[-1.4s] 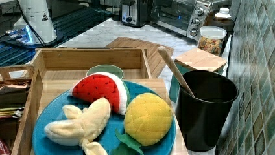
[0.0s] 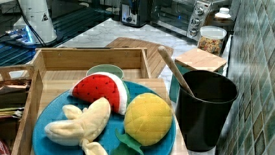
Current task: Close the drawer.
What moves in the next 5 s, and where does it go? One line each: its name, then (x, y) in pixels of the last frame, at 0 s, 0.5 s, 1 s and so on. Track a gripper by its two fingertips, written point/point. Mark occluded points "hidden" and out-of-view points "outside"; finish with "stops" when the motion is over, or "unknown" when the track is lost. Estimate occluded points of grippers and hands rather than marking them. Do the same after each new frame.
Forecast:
wooden drawer: (92, 68) (92, 68) (92, 68) (92, 68) (92, 68) (92, 68) (92, 68) (92, 68) (92, 69) (93, 76) (93, 83)
robot gripper: (135, 12)/(133, 10) (131, 18)/(130, 16) (125, 25)/(124, 23) (114, 34)/(113, 32) (104, 43)/(103, 41) (99, 46)/(98, 44) (94, 50)/(93, 48) (90, 52)/(89, 50) (86, 55)/(85, 53) (90, 62)/(89, 60) (94, 69)/(93, 67)

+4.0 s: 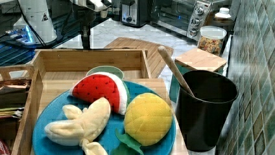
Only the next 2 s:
wooden drawer: (92, 69) (93, 76) (93, 83) (94, 89) hidden
robot gripper: (86, 55)/(85, 53) (90, 62)/(89, 60) (94, 69)/(93, 67) (97, 76)/(96, 73) (95, 79)/(93, 76)

